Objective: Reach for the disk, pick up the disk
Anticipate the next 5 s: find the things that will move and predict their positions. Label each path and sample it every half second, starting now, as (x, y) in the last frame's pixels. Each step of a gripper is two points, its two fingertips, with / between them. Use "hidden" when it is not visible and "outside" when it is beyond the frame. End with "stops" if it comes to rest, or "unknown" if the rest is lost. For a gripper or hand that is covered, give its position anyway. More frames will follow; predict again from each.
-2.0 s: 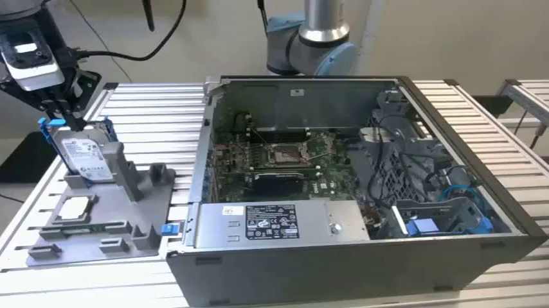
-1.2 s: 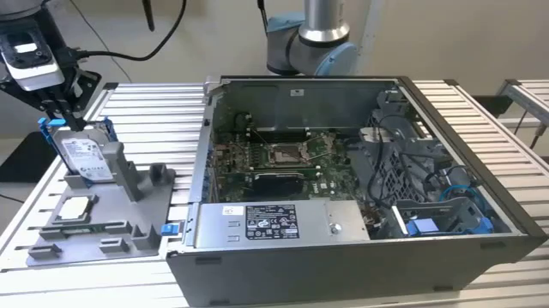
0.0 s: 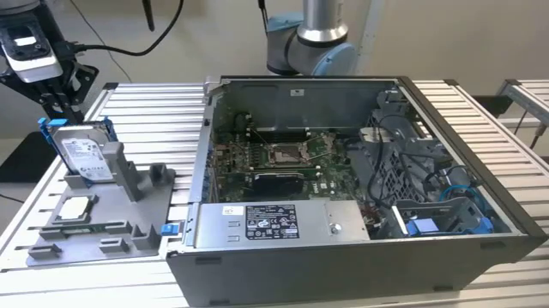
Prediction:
black two-finger gripper: (72, 124)/(78, 123) (70, 122)/(76, 121) (69, 120)/(75, 120) (68, 120)/(74, 119) (58, 112)/(64, 111) (50, 105)/(56, 104) stops

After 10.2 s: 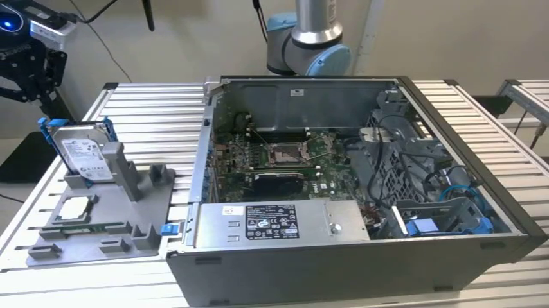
black two-finger gripper: (48, 104)/(54, 99) (48, 104)/(54, 99) (48, 104)/(54, 99) (48, 104)/(53, 99) (48, 104)/(53, 99) (48, 104)/(53, 99) (48, 104)/(53, 99) (48, 105)/(53, 99) (48, 108)/(54, 100) (47, 115)/(57, 102) (47, 121)/(60, 104)

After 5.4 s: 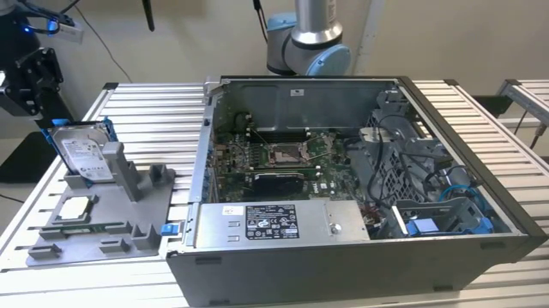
black two-finger gripper: (46, 127)/(63, 106) (51, 131)/(66, 111) (55, 136)/(69, 116) (58, 140)/(72, 120) (61, 144)/(75, 124) (65, 147)/(78, 128) (68, 151)/(80, 131) (70, 154)/(82, 135) (72, 157)/(84, 138) (74, 159)/(86, 140) (76, 159)/(86, 143)

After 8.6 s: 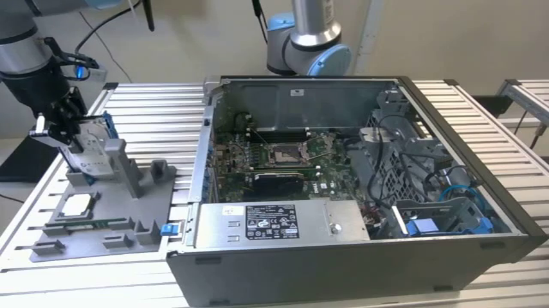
hard disk in blue caddy: (90, 147) (88, 143) (86, 139) (84, 134) (81, 129) (78, 123) (75, 116) (72, 109) (68, 102) (64, 95) (60, 87)
black two-finger gripper: (76, 152)/(83, 143) (74, 148)/(80, 138) (71, 143)/(77, 134) (68, 139)/(75, 129) (65, 133)/(71, 124) (62, 127)/(68, 118) (57, 121)/(63, 112) (53, 114)/(59, 105) (49, 107)/(55, 98) (45, 100)/(51, 91) (40, 93)/(46, 84)

